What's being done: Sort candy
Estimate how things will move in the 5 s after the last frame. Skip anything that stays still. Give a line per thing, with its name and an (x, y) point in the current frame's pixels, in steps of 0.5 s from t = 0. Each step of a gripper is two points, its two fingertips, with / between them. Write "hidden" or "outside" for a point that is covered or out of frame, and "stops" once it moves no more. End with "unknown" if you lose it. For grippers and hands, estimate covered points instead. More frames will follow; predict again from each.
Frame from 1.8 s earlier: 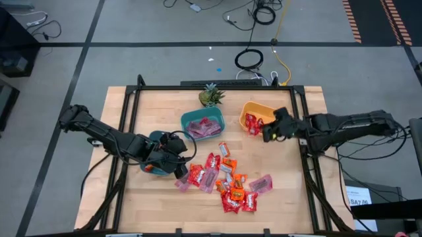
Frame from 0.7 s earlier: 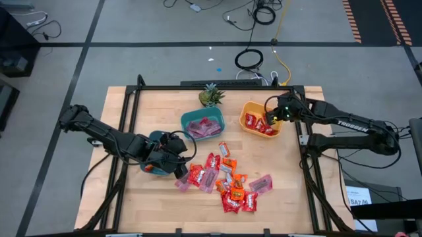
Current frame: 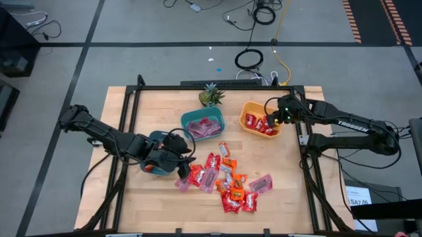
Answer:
robot's left gripper: (192, 151)/(196, 159) (192, 144)/(197, 151) (188, 137)/(197, 148) (192, 134)/(200, 146) (207, 144)/(214, 156) (231, 145)/(235, 159) (234, 151)/(237, 164) (232, 154)/(234, 166) (232, 164)/(232, 164) (235, 153)/(235, 153) (207, 140)/(207, 140)
robot's right gripper: (271, 116)/(275, 115) (270, 120)/(274, 119) (272, 123)/(276, 122) (270, 137)/(272, 134) (270, 151)/(271, 147) (274, 155)/(274, 150) (273, 156)/(273, 150) (273, 156)/(273, 151) (272, 156)/(273, 151) stops

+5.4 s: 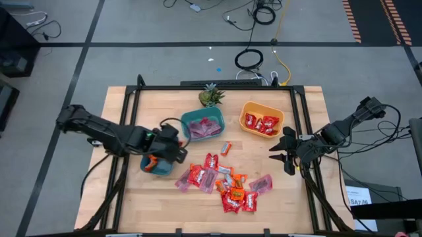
orange Reese's packet: (179, 145) (173, 146) hidden hidden hidden hidden hidden hidden (167, 148) stops
robot's left gripper: (181, 143)/(182, 143) (174, 145)/(175, 146) (164, 143)/(166, 145) (166, 143)/(171, 146) (178, 144)/(182, 148) (183, 148)/(187, 152) (188, 151)/(191, 156) (183, 159)/(187, 163) (181, 162)/(186, 167) (181, 165)/(187, 170) (181, 182)/(186, 187)

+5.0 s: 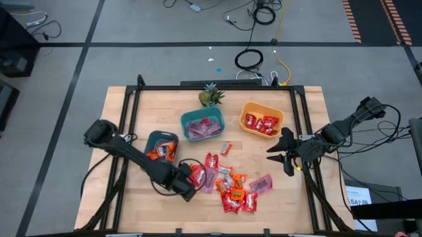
purple candy packet: hidden hidden hidden hidden (192, 147) (196, 123) (203, 120) (205, 122) stops
robot's left gripper: (181, 182)/(186, 187) (180, 183)/(185, 188) (184, 185)/(184, 186) (186, 181)/(186, 181) (187, 160)/(187, 160) (186, 127)/(186, 127) (196, 114)/(196, 114) (198, 116)/(199, 117) (199, 126)/(200, 127) (199, 140)/(200, 141) (190, 159)/(191, 161)

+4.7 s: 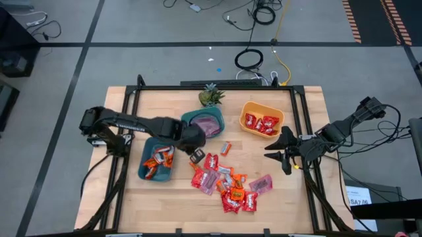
red Skittles packet: (250, 201) (250, 201) (250, 201) (250, 201) (250, 201) (249, 201) (249, 201) (249, 201) hidden (260, 123) (256, 120)
robot's left gripper: (194, 146)/(195, 147) (188, 167)/(189, 168) (187, 170)/(188, 172) (187, 172)/(187, 174) (187, 170)/(188, 172) (191, 155)/(192, 157) (189, 158)/(190, 160) (188, 158)/(188, 160) (186, 152)/(186, 154) (177, 153)/(177, 155) (178, 153)/(178, 155)
robot's right gripper: (264, 155)/(265, 149) (263, 155)/(263, 150) (263, 155)/(263, 150) (260, 158)/(260, 152) (257, 174)/(257, 162) (255, 195)/(255, 183) (249, 205)/(248, 193) (248, 200)/(248, 195) (256, 182)/(256, 181) (263, 128)/(263, 128) (265, 108)/(267, 106)

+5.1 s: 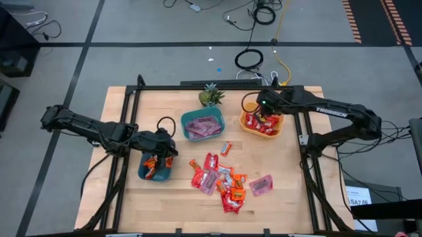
robot's left gripper: (178, 153)/(178, 155) (178, 153)/(178, 155) (178, 153)/(178, 155) (178, 153)/(178, 155) (177, 160)/(177, 162) (177, 161)/(177, 163) (177, 153)/(178, 156) (182, 148)/(183, 152) (193, 154)/(193, 160) (198, 162)/(197, 167) (197, 163)/(195, 168)
robot's right gripper: (265, 108)/(267, 106) (263, 109)/(269, 104) (262, 111)/(269, 106) (258, 127)/(262, 122) (259, 140)/(262, 135) (259, 142)/(263, 136) (259, 141)/(263, 136) (262, 143)/(265, 137) (254, 155)/(256, 149) (251, 162)/(252, 155) (251, 162)/(252, 156)

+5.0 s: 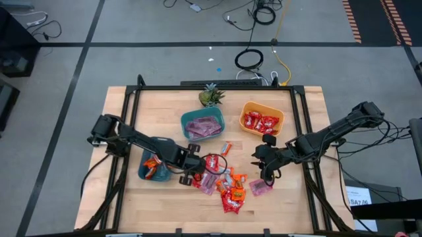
robot's left gripper: (197, 163)/(195, 168) (198, 162)/(198, 163) (172, 144)/(172, 144) (158, 143)/(159, 144) (159, 142)/(160, 142) (155, 141)/(158, 143) (160, 144)/(163, 146) (154, 142)/(162, 145) (158, 144)/(167, 148) stops
robot's right gripper: (251, 162)/(252, 156) (251, 163)/(252, 156) (250, 163)/(251, 156) (250, 163)/(251, 156) (250, 163)/(250, 156) (250, 163)/(250, 156) (250, 163)/(250, 156) (250, 163)/(250, 156) (250, 163)/(250, 156) (240, 155)/(241, 149) (239, 149)/(240, 142)

